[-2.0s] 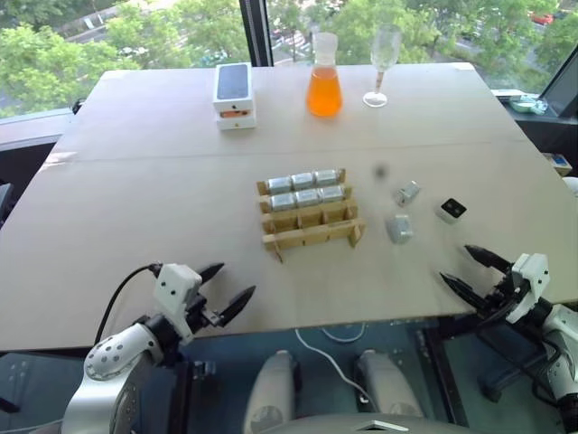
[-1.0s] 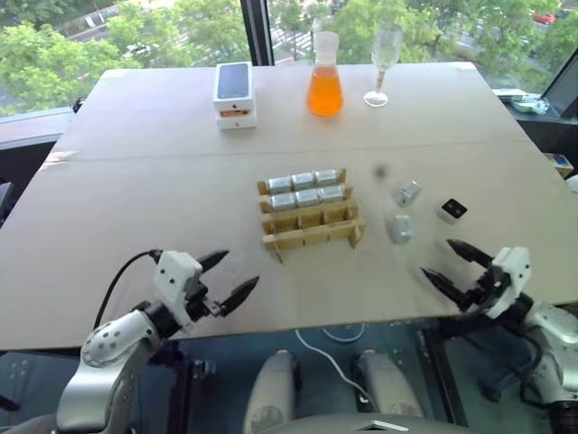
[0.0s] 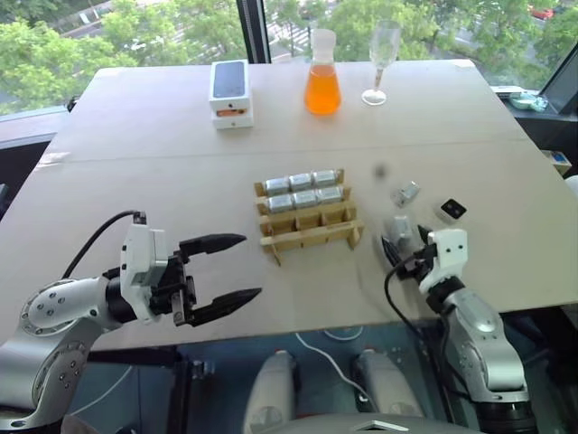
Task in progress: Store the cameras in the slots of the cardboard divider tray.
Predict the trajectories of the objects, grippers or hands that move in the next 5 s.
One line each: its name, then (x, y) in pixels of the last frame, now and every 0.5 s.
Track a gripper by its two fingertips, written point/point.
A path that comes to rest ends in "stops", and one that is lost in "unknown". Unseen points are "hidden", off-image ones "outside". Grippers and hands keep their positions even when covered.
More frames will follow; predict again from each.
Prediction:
small silver camera: (399, 229) (342, 222) (284, 216) (270, 224) (273, 224) (278, 223) stops
small silver camera with black face: (451, 211) (448, 210) (446, 210) (445, 210) (445, 210) (445, 210) hidden (445, 210) (447, 210) (445, 200) (369, 187)
left gripper: (247, 238)/(262, 288) (225, 238)/(247, 284) (204, 239)/(232, 279) (189, 250)/(222, 286) (191, 250)/(225, 287) (200, 247)/(232, 285) (237, 231)/(260, 273) (273, 216)/(287, 263) (266, 222)/(281, 266) (268, 212)/(286, 252) (299, 176)/(317, 210)
right gripper: (381, 235)/(418, 225) (332, 231)/(353, 214) (283, 226)/(288, 204) (271, 234)/(271, 211) (274, 234)/(273, 211) (293, 230)/(290, 198) (361, 197)/(374, 162) (433, 204)/(461, 176) (431, 216)/(453, 197) (433, 210)/(449, 189) (360, 199)/(364, 169)

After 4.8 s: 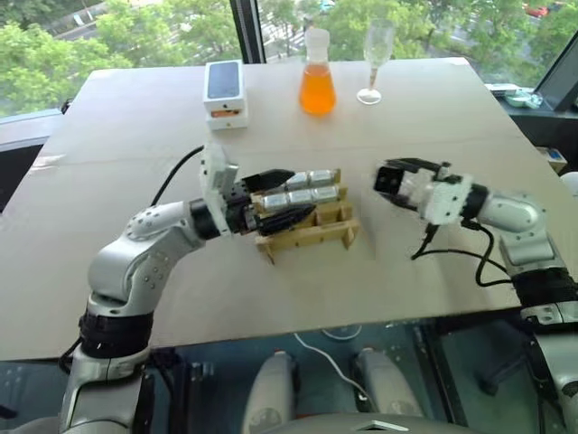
small silver camera with black face: (389, 181) (338, 196) (321, 206) (318, 207) (306, 206) (304, 211) (304, 215) (303, 215) stops
left gripper: (295, 173)/(316, 206) (306, 182)/(319, 216) (318, 193)/(329, 217) (316, 192)/(327, 209) (303, 190)/(314, 208) (302, 197)/(312, 216) (305, 198)/(313, 226) (294, 190)/(305, 227) (267, 183)/(289, 223) (255, 191)/(279, 230) (258, 192)/(282, 233)
right gripper: (379, 193)/(386, 162) (332, 209)/(332, 181) (317, 221)/(311, 190) (342, 235)/(344, 194) (372, 268)/(384, 225) (381, 288)/(397, 247) (382, 287)/(399, 245) (379, 247)/(403, 216) (377, 191)/(407, 180) (380, 190)/(405, 182) (377, 188)/(401, 181)

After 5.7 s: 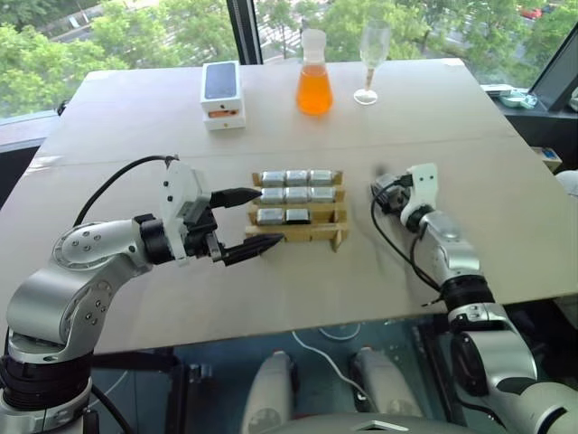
small silver camera: (271, 216) (271, 216) (271, 216) (271, 216) (272, 216) (276, 215) (273, 215) (273, 215) (277, 213) (280, 212) (284, 212)
small silver camera with black face: (298, 216) (298, 216) (298, 216) (298, 216) (299, 216) (303, 215) (301, 215) (300, 215) (303, 212) (306, 212) (309, 212)
small silver camera: (386, 185) (386, 185) (369, 184) (328, 194) (322, 198) (323, 195) (328, 205) (326, 212) (329, 211) (331, 211) (334, 210)
cardboard divider tray: (298, 212) (298, 212) (298, 212) (298, 212) (299, 211) (303, 210) (301, 210) (301, 211) (304, 207) (305, 206) (308, 205)
left gripper: (263, 193)/(284, 236) (265, 190)/(284, 230) (282, 173)/(292, 206) (312, 171)/(314, 203) (319, 181)/(320, 212) (320, 182)/(329, 205) (328, 193)/(336, 214) (325, 199)/(333, 219) (333, 196)/(335, 224) (277, 213)/(293, 243) (229, 232)/(255, 259)
right gripper: (373, 185)/(396, 179) (376, 191)/(396, 179) (363, 196)/(368, 170) (329, 210)/(322, 181) (322, 215)/(318, 181) (325, 214)/(326, 169) (375, 258)/(385, 219) (395, 269)/(409, 234) (397, 269)/(410, 234) (404, 265)/(420, 232) (410, 259)/(427, 226)

